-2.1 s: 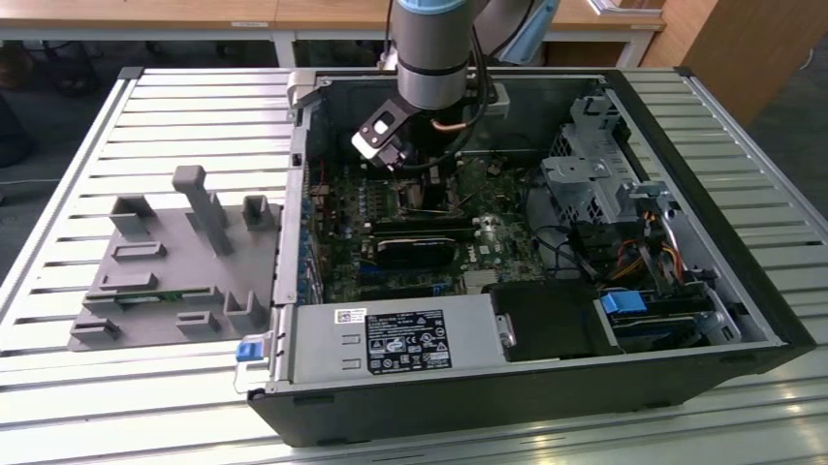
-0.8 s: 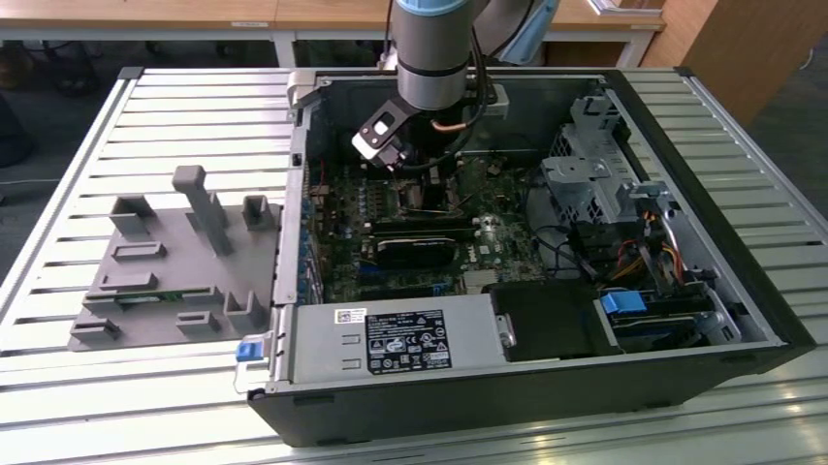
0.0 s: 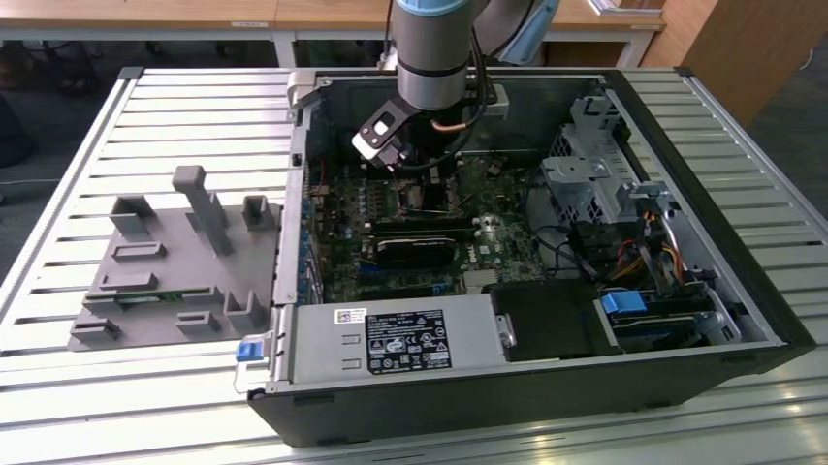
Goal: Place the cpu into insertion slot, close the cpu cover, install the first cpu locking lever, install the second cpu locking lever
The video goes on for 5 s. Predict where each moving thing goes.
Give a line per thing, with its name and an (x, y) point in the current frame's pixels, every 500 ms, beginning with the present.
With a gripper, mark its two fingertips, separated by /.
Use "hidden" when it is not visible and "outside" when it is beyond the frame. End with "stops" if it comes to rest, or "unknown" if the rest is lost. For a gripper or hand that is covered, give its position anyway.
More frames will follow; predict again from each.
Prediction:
gripper: (434, 235)/(429, 208) (434, 235)/(430, 207) (435, 234)/(430, 206) (436, 234)/(431, 206) (436, 233)/(431, 205) (437, 229)/(431, 202) (437, 227)/(432, 202) (436, 224)/(433, 208) (435, 218)/(434, 213) stops

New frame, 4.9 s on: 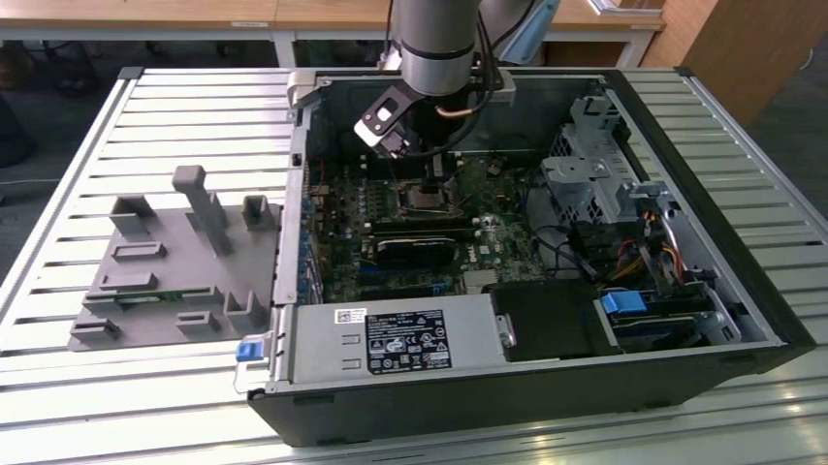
gripper: (434, 214)/(434, 214) (434, 214)/(434, 214) (435, 213)/(434, 213) (435, 212)/(435, 211) (435, 210)/(435, 210) (435, 207)/(435, 206) (435, 200)/(435, 200) (436, 192)/(436, 191) (436, 194)/(436, 194) stops

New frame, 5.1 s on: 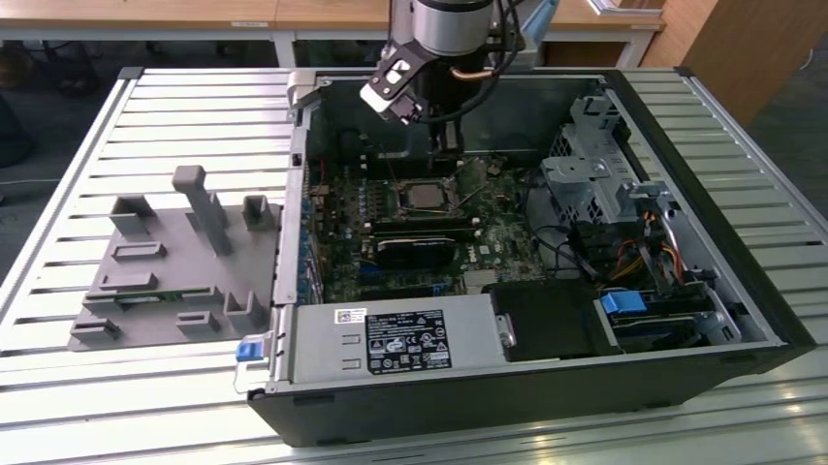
gripper: (443, 192)/(443, 192) (461, 191)/(461, 190) (465, 190)/(465, 190) (472, 189)/(472, 189) (478, 187)/(478, 187) (482, 187)/(482, 187) (486, 186)/(485, 186) (489, 185)/(489, 185) (493, 185)/(493, 184) (498, 184)/(498, 184) (501, 185)/(501, 185)

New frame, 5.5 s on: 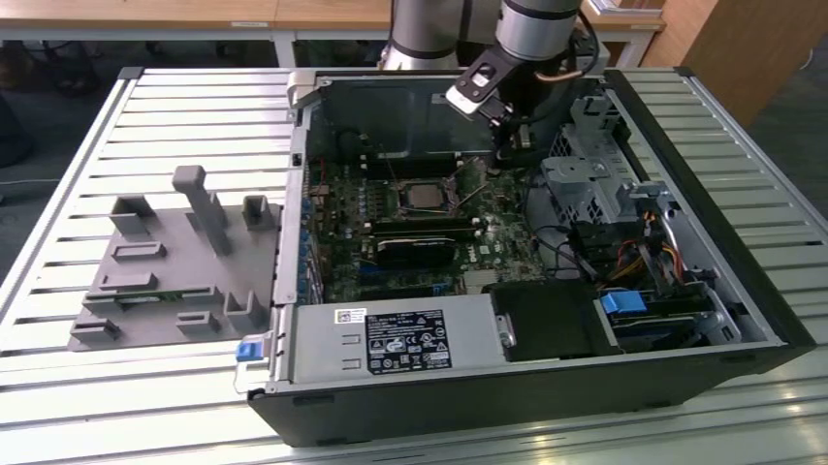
metal CPU socket cover: (474, 180) (474, 180) (473, 179) (471, 178) (469, 178) (467, 177) (464, 177) (460, 176) (456, 176) (453, 176) (449, 177)
gripper: (504, 186)/(504, 186) (504, 188)/(504, 188) (503, 190)/(503, 190) (499, 191)/(498, 190) (493, 191)/(493, 191) (492, 192)/(492, 191) (487, 193)/(487, 192) (480, 194)/(480, 194) (475, 195)/(475, 195) (469, 197)/(469, 197) (464, 198)/(464, 198)

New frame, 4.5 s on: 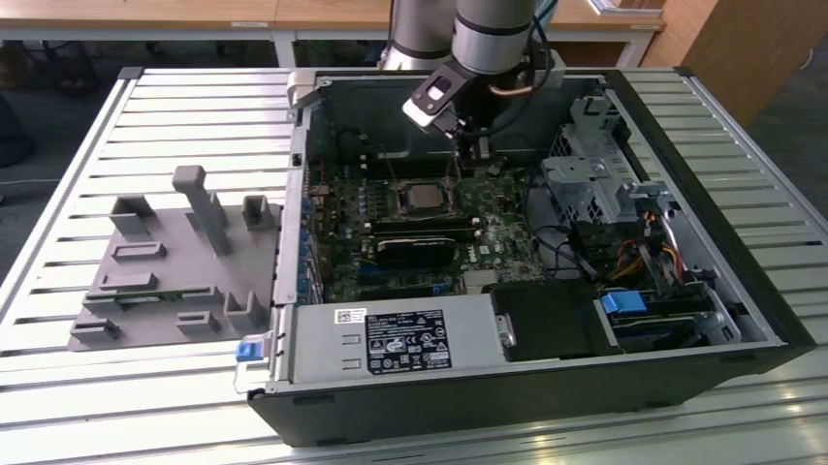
metal CPU socket cover: (453, 176) (449, 177) (445, 178) (441, 179) (438, 181) (436, 182) (434, 184) (431, 186) stops
gripper: (469, 197)/(469, 197) (464, 198)/(464, 198) (459, 200)/(459, 200) (453, 202)/(453, 202) (450, 206)/(450, 205) (445, 208)/(445, 208) (437, 210)/(437, 210) (430, 212)/(430, 212) (425, 213)/(425, 213) (422, 214)/(422, 214) (419, 216)/(419, 216)

